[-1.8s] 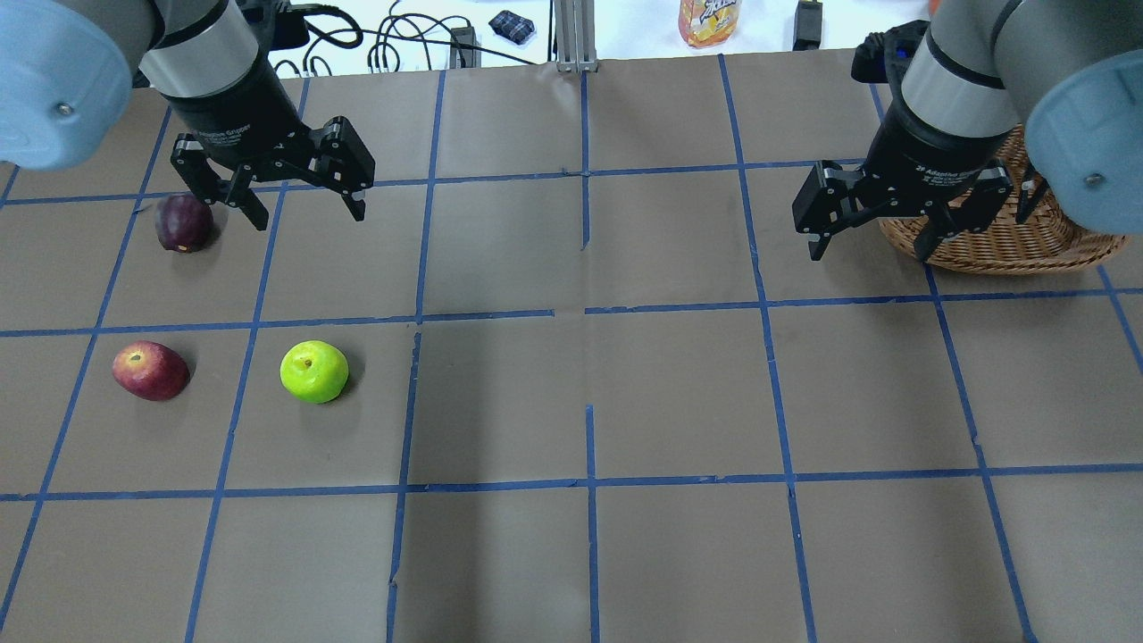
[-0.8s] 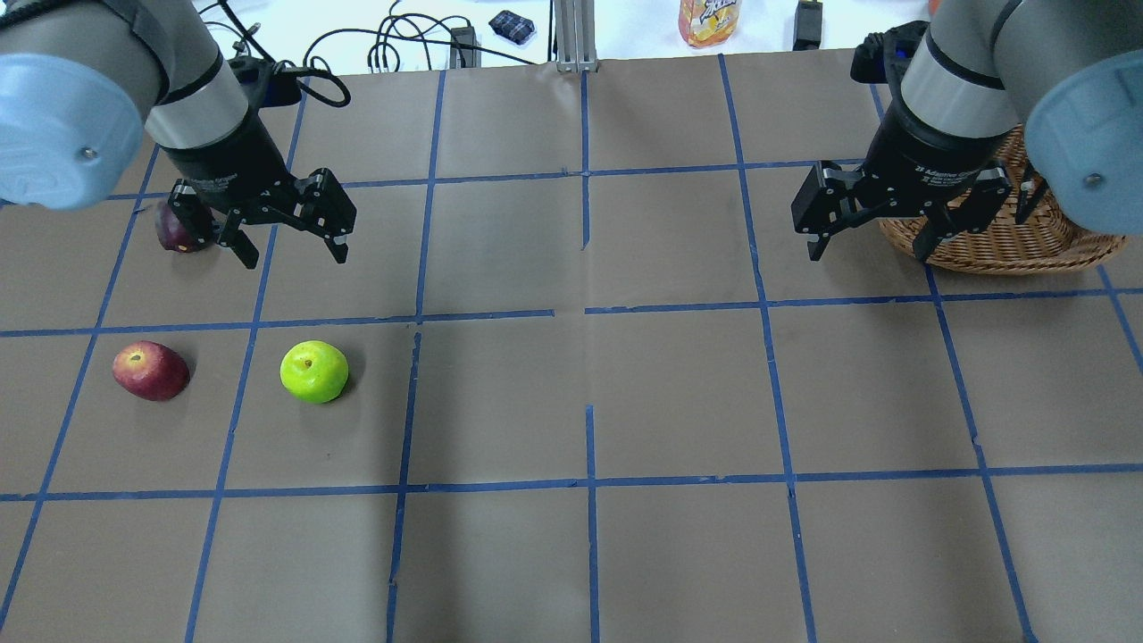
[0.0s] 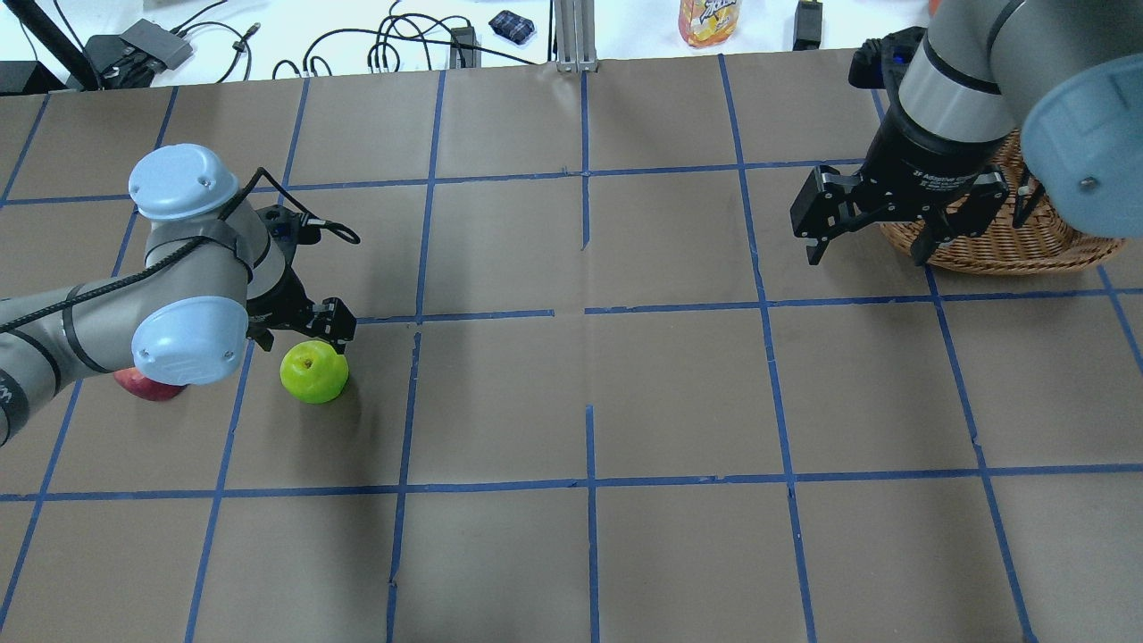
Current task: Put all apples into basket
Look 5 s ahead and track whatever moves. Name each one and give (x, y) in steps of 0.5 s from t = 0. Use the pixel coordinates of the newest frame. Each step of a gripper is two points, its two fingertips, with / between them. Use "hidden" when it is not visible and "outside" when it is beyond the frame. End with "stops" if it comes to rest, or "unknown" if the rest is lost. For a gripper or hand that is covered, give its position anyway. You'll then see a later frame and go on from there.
green apple: (314, 372) (314, 372) (316, 368) (339, 327) (420, 316) (502, 305) (583, 295) stops
robot's left gripper: (274, 344)/(340, 347) (285, 361)/(349, 365) (291, 367)/(350, 370) (317, 332)/(374, 317) (459, 301)/(510, 274) (551, 307)/(602, 282) (517, 268)/(576, 244) (330, 241)/(398, 237) (172, 269)/(239, 278) (112, 319)/(170, 335) (111, 352)/(166, 368)
robot's right gripper: (814, 257)/(910, 258) (814, 265)/(909, 265) (814, 265)/(908, 266) (812, 267)/(904, 268) (804, 267)/(892, 269) (797, 256)/(883, 258) (790, 254)/(875, 259) (731, 258)/(813, 264) (634, 266)/(709, 278) (568, 267)/(634, 282) (551, 290)/(613, 304)

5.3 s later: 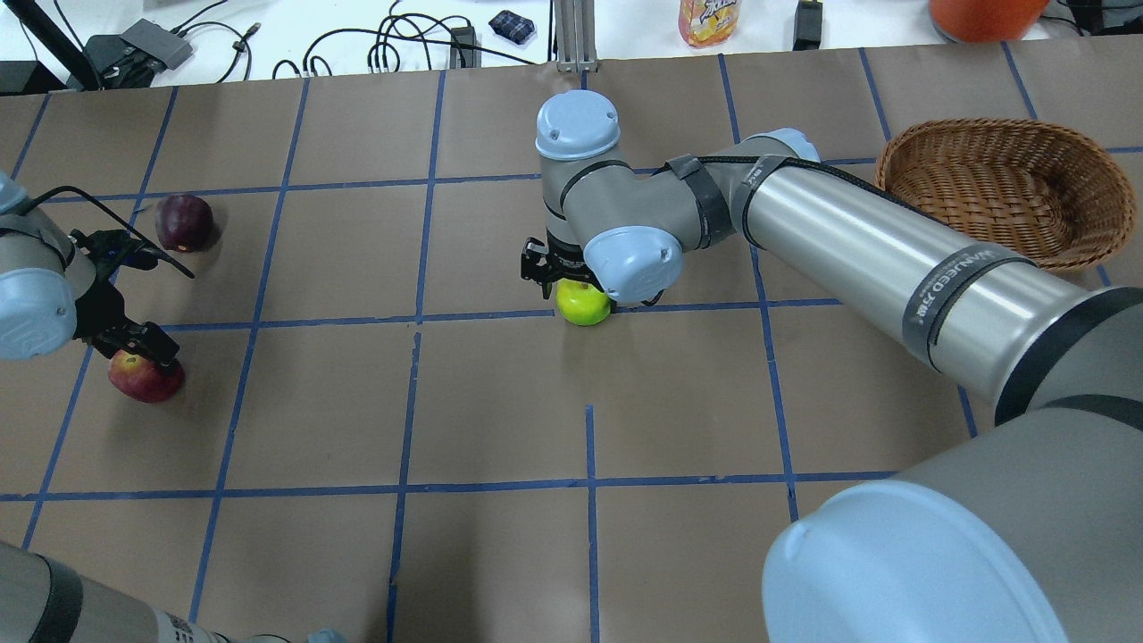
green apple: (584, 295) (582, 285) (717, 242) (866, 197) (976, 171) (1031, 176) (1052, 187) (1054, 191) (1055, 192) (1055, 193) hidden
red apple: (146, 372) (156, 376) (242, 339) (336, 297) (441, 275) (542, 285) (575, 294) stops
robot's left gripper: (121, 357)/(176, 370) (140, 371)/(192, 381) (159, 357)/(208, 359) (278, 299)/(332, 288) (437, 281)/(485, 256) (535, 307)/(579, 281) (537, 296)/(589, 263) (446, 247)/(501, 213) (290, 213)/(353, 191) (166, 181)/(233, 185) (124, 187)/(184, 198)
robot's right gripper: (554, 298)/(614, 311) (558, 289)/(611, 301) (614, 244)/(670, 261) (806, 185)/(875, 196) (957, 178)/(1031, 178) (1007, 183)/(1078, 181) (1022, 198)/(1087, 193) (1024, 199)/(1089, 194) (1025, 189)/(1101, 182) (879, 167)/(956, 167) (674, 214)/(747, 220)

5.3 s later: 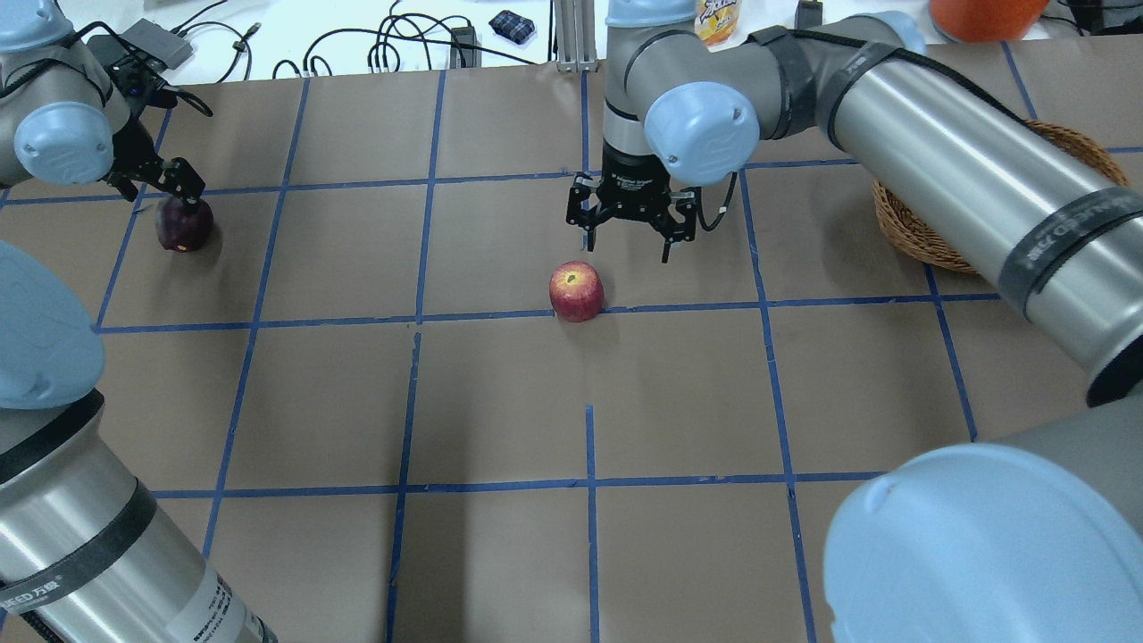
red apple: (577, 291) (577, 291) (577, 291) (577, 291) (592, 273) (726, 244) (874, 214) (997, 191) (997, 199) stops
dark purple apple: (186, 223) (186, 223) (192, 214) (248, 204) (367, 217) (443, 246) (515, 276) (576, 302) stops
robot's left gripper: (135, 197)/(194, 208) (156, 210)/(211, 221) (171, 209)/(217, 218) (230, 198)/(280, 203) (344, 215)/(399, 207) (476, 264)/(530, 251) (550, 302)/(600, 285) (550, 300)/(609, 279) (525, 265)/(597, 245) (424, 233)/(513, 219) (327, 243)/(420, 244)
robot's right gripper: (600, 246)/(667, 257) (557, 266)/(621, 278) (550, 280)/(612, 292) (545, 289)/(605, 300) (563, 277)/(613, 287) (711, 204)/(768, 215) (912, 181)/(974, 182) (972, 195)/(1030, 193) (971, 204)/(1026, 202) (969, 208)/(1033, 206) (968, 194)/(1039, 193)

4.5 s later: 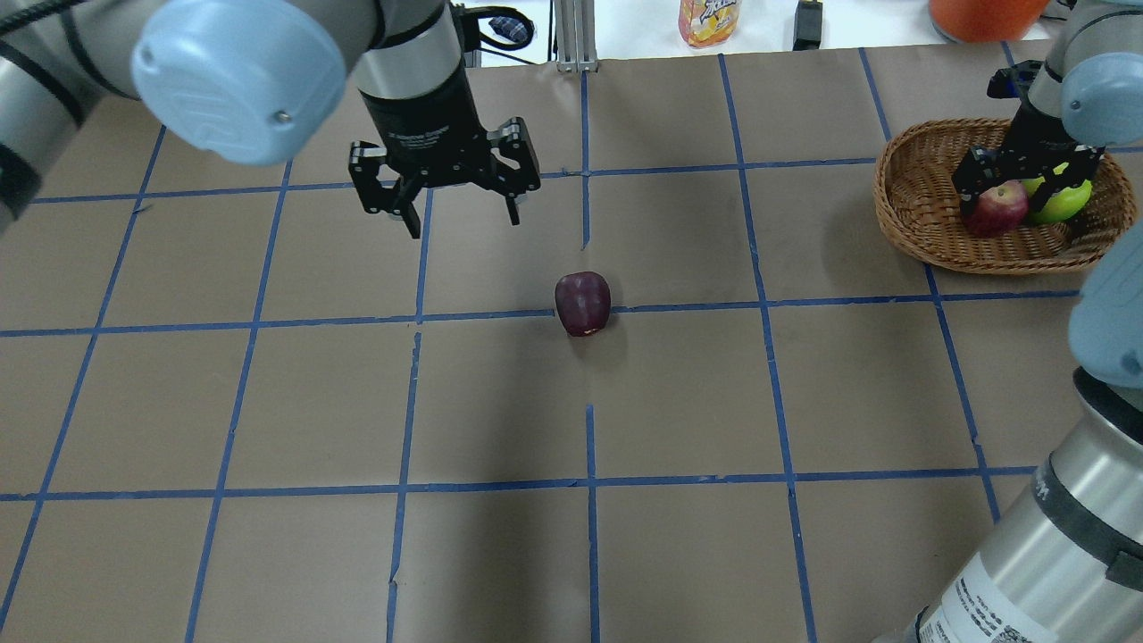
dark purple apple: (582, 302) (582, 302) (582, 302) (582, 302) (582, 302) (582, 302) (582, 302) (586, 297) (605, 282) (746, 226) (882, 213)
robot's left gripper: (422, 232)/(511, 219) (325, 243)/(418, 245) (276, 243)/(369, 247) (272, 218)/(364, 216) (270, 223)/(361, 216) stops
robot's right gripper: (969, 208)/(1034, 206) (968, 194)/(1039, 193) (810, 180)/(884, 186) (657, 222)/(729, 222) (583, 252)/(649, 246) (556, 280)/(619, 272) (556, 298)/(617, 289) (559, 305)/(617, 297) (574, 283)/(626, 277) (731, 210)/(791, 211) (922, 194)/(983, 193)

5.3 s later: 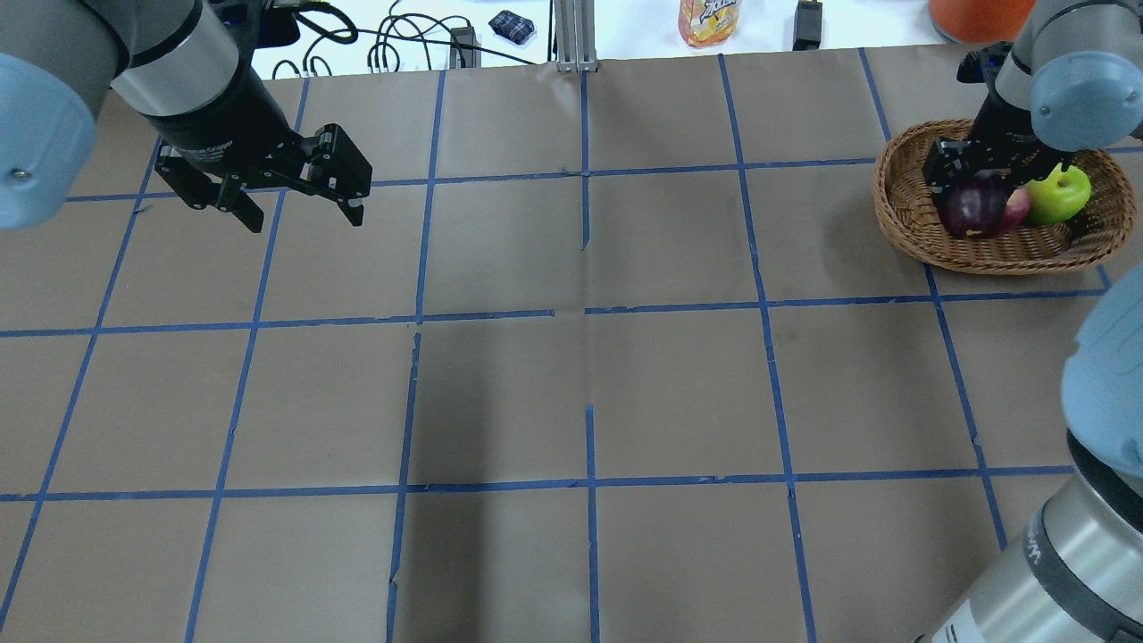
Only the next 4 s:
dark purple apple: (972, 205) (962, 208) (953, 211) (945, 214) stops
robot's right gripper: (940, 200)/(999, 198) (928, 206)/(984, 204) (924, 203)/(981, 201) (920, 185)/(987, 184) (895, 164)/(972, 166) (826, 179)/(919, 184) (754, 225)/(848, 228) (795, 237)/(890, 239) (808, 233)/(905, 234)

